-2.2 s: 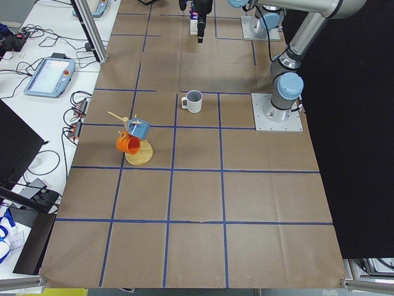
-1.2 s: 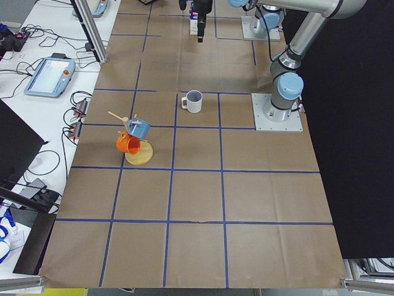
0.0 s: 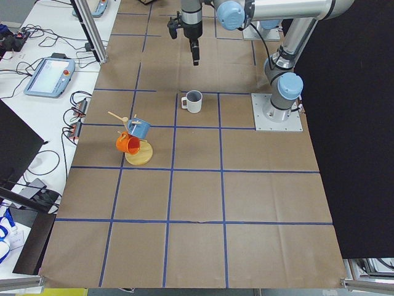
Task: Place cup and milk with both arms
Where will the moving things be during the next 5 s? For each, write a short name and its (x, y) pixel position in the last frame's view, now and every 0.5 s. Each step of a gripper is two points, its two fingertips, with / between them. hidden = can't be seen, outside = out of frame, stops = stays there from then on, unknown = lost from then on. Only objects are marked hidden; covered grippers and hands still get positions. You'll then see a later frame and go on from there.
white mug: (193, 102) (193, 102) (193, 102) (193, 102) (193, 102) (193, 102) (179, 92) (166, 76) (153, 59) stops
robot's left gripper: (196, 66)/(194, 53) (194, 92)/(192, 79) (196, 103)/(195, 90) (196, 108)/(194, 95) (197, 109)/(195, 97) (197, 108)/(196, 102) (184, 97)/(184, 96) (163, 76)/(163, 75) (154, 63)/(154, 62) stops

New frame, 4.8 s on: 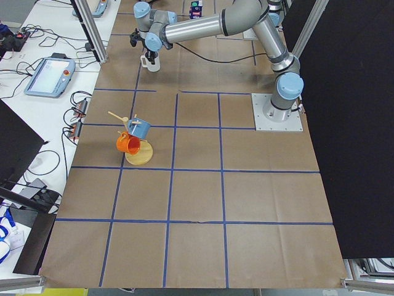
blue and white milk carton: (196, 18) (196, 18) (196, 18) (196, 18) (195, 17) (192, 14) (190, 11) (178, 10) (171, 19) (164, 30) (157, 41)
robot's left gripper: (154, 64)/(154, 61) (154, 60)/(156, 50) (162, 45)/(165, 35) (184, 26)/(187, 15) (198, 19)/(201, 8) (202, 21)/(205, 10) (204, 22)/(206, 10) (208, 23)/(210, 12) stops
robot's right gripper: outside outside outside (195, 6)/outside (197, 15)/(196, 7) (194, 13)/(194, 7) (190, 5)/(190, 0) outside (157, 17)/(158, 12) (152, 35)/(153, 29) (153, 38)/(153, 32)

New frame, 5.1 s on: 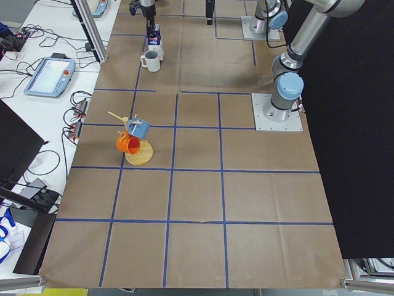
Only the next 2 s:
robot's right gripper: (152, 38)/(153, 32) (150, 36)/(152, 26) (161, 19)/(162, 10) outside outside

